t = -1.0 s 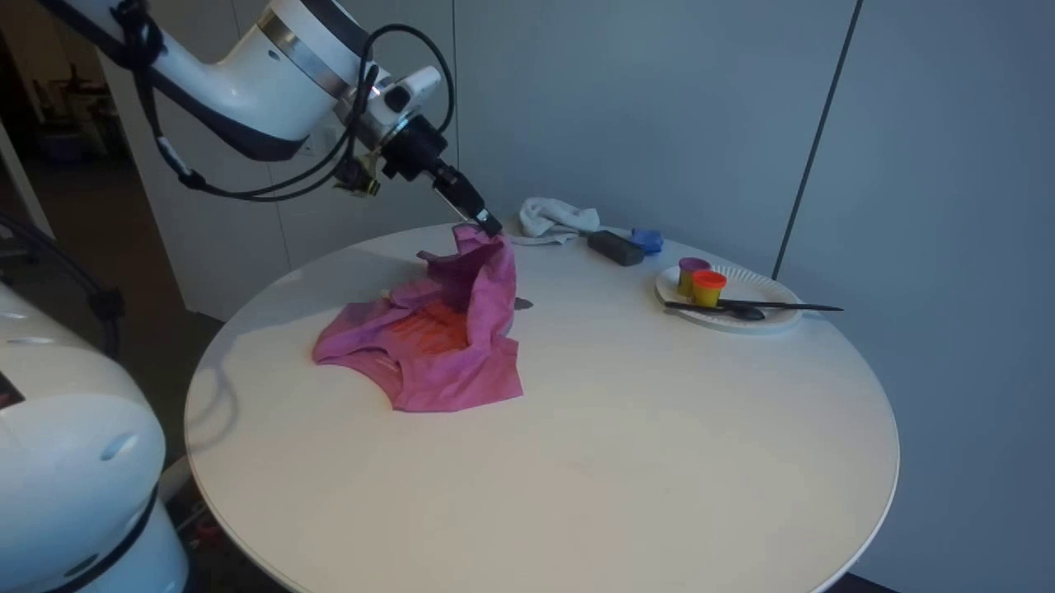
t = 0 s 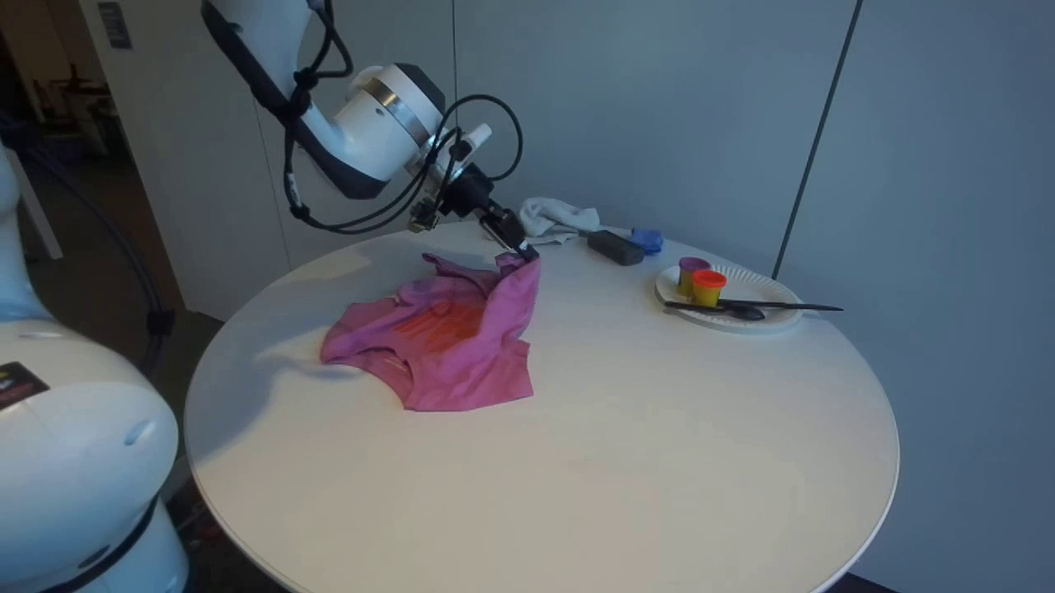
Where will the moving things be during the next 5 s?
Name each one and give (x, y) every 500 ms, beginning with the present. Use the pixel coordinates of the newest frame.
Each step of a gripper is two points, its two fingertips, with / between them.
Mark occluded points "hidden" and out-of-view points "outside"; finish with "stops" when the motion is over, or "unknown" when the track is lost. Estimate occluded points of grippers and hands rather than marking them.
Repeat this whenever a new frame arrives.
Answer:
gripper: (534, 258)/(533, 258) (564, 236)/(563, 237) (576, 226)/(571, 226) (488, 233)/(476, 225) (436, 243)/(423, 223) (448, 272)/(447, 244) (473, 284)/(481, 251) (480, 294)/(489, 261) (491, 290)/(494, 273) (485, 270)/(485, 269) (493, 255)/(492, 253)

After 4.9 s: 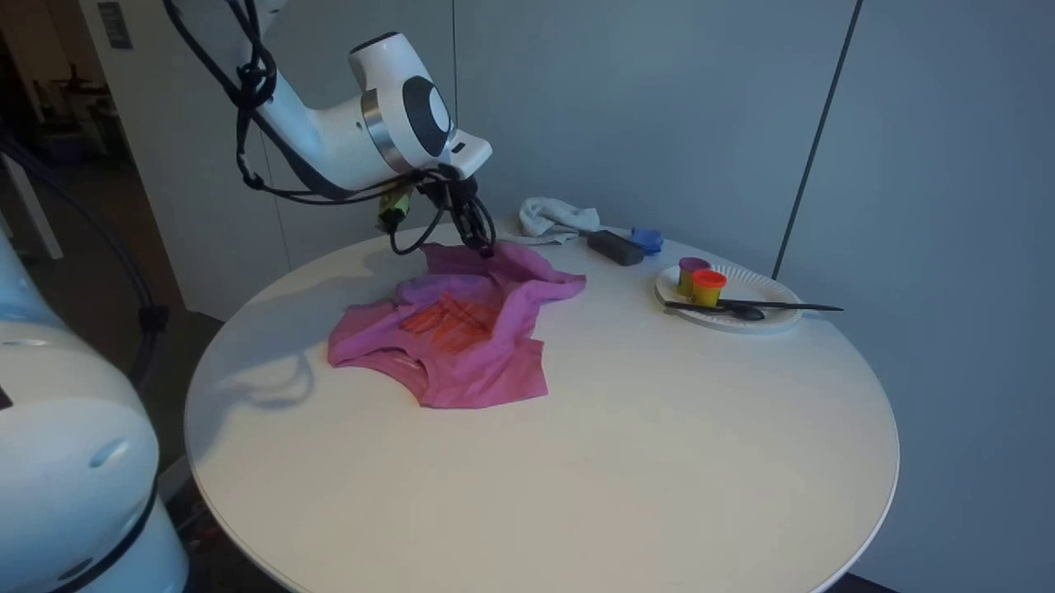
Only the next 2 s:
gripper: (488, 257)/(487, 254) (504, 251)/(503, 250) (518, 230)/(516, 229) (515, 235)/(502, 224) (463, 265)/(456, 254)

